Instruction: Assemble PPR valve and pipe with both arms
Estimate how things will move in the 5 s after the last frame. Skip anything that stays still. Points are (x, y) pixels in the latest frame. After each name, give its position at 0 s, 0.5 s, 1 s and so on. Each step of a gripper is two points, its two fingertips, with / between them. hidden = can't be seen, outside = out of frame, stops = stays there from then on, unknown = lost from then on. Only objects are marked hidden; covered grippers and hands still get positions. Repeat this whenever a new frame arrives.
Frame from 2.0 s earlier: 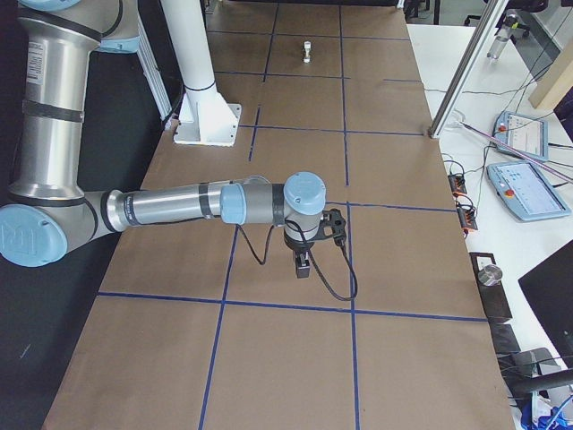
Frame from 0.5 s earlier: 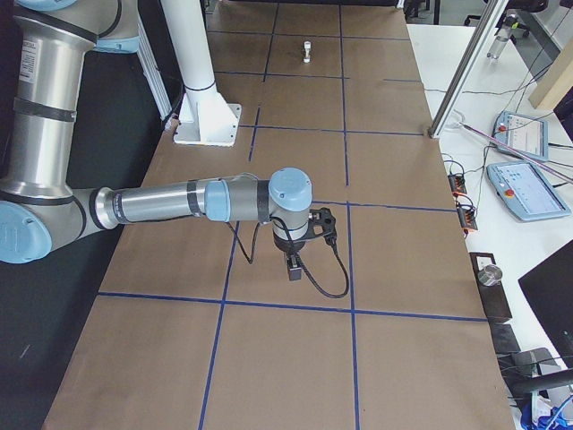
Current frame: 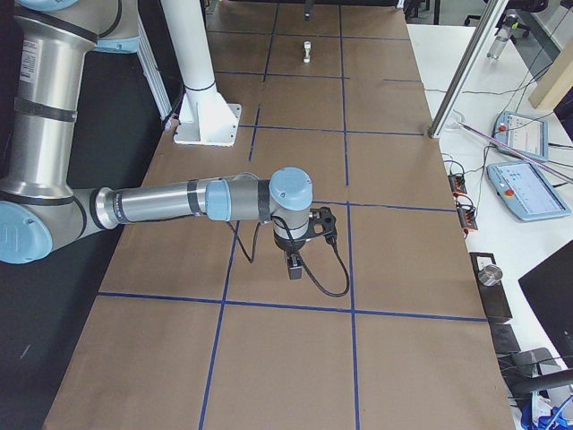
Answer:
white PPR valve: (307, 52) (307, 52) (307, 52) (307, 52) (307, 52) (307, 52) (312, 54) (314, 64) (311, 84) (308, 103) (305, 119)
robot's left gripper: (308, 17)/(306, 24) (307, 33)/(306, 42) (307, 41)/(305, 50) (307, 44)/(306, 53) (307, 46)/(306, 53) (307, 48)/(307, 52) (311, 49)/(311, 53) (314, 61)/(314, 66) (307, 85)/(307, 89) (307, 103)/(308, 109) (306, 113)/(307, 119)
robot's right gripper: (287, 244)/(293, 274) (288, 244)/(294, 273) (288, 243)/(294, 273) (287, 243)/(294, 273) (287, 243)/(294, 272) (287, 240)/(293, 270) (287, 240)/(293, 269) (286, 240)/(293, 269) (286, 240)/(293, 269) (287, 237)/(293, 266) (287, 233)/(293, 262)

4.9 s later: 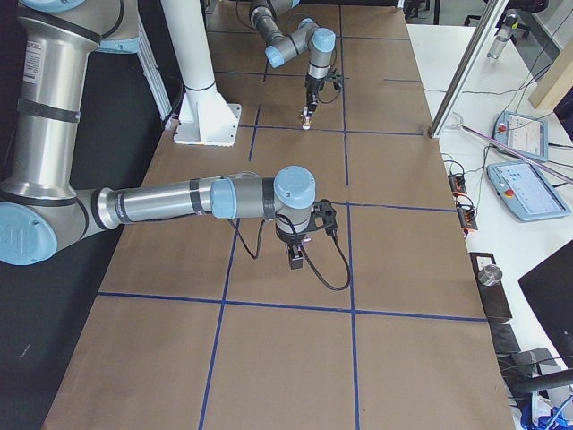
robot's left gripper: (307, 112)/(307, 118) (305, 115)/(306, 121) (305, 116)/(306, 122) (306, 116)/(307, 122) (307, 115)/(308, 121) (307, 113)/(308, 122) (306, 107)/(308, 120) (302, 94)/(303, 104) (298, 80)/(298, 88) stops
robot's right gripper: (287, 233)/(293, 263) (287, 234)/(293, 263) (286, 234)/(293, 263) (286, 234)/(292, 264) (285, 235)/(291, 265) (285, 234)/(291, 264) (285, 237)/(289, 266) (288, 229)/(291, 258) (299, 214)/(303, 238) (307, 216)/(310, 239) (303, 223)/(307, 245)

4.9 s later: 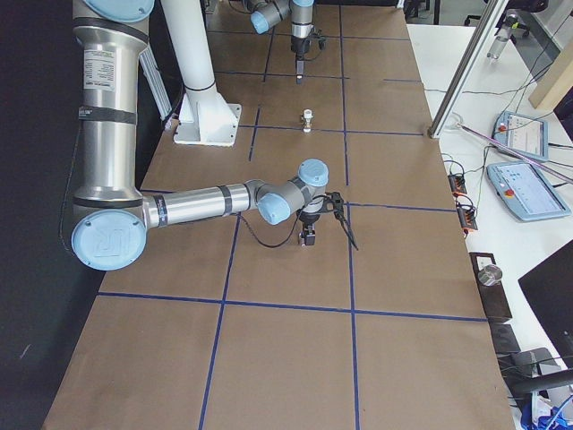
small metal pipe fitting: (304, 240) (304, 240) (304, 240) (307, 217) (310, 180) (314, 143) (314, 124) (311, 117) (309, 110) stops
robot's right gripper: (304, 222)/(307, 244) (301, 225)/(304, 246) (301, 229)/(303, 245) (301, 235)/(302, 242) (309, 204)/(309, 211) (318, 140)/(316, 146) (311, 104)/(309, 110) (312, 99)/(309, 105) (310, 102)/(307, 107) stops

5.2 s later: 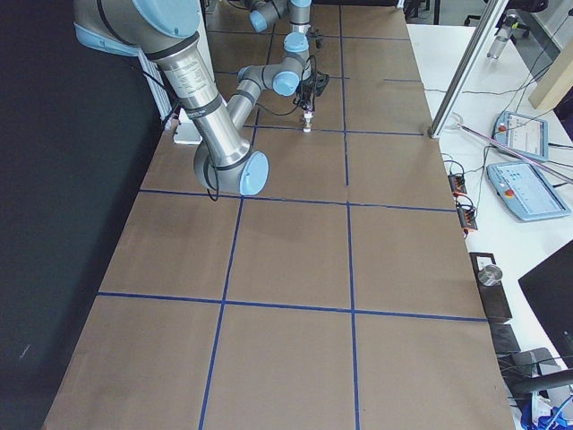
robot's left gripper: (295, 75)/(296, 83) (295, 74)/(296, 83) (295, 74)/(296, 82) (297, 67)/(296, 76) (302, 47)/(299, 56) (309, 23)/(304, 32) outside/(306, 7) outside outside stops
robot's right gripper: (308, 105)/(305, 110) (310, 100)/(302, 112) (310, 96)/(301, 111) (304, 102)/(295, 120) (308, 145)/(303, 166) (306, 198)/(308, 222) (295, 245)/(301, 274) (287, 256)/(293, 287) (287, 251)/(291, 282) stops

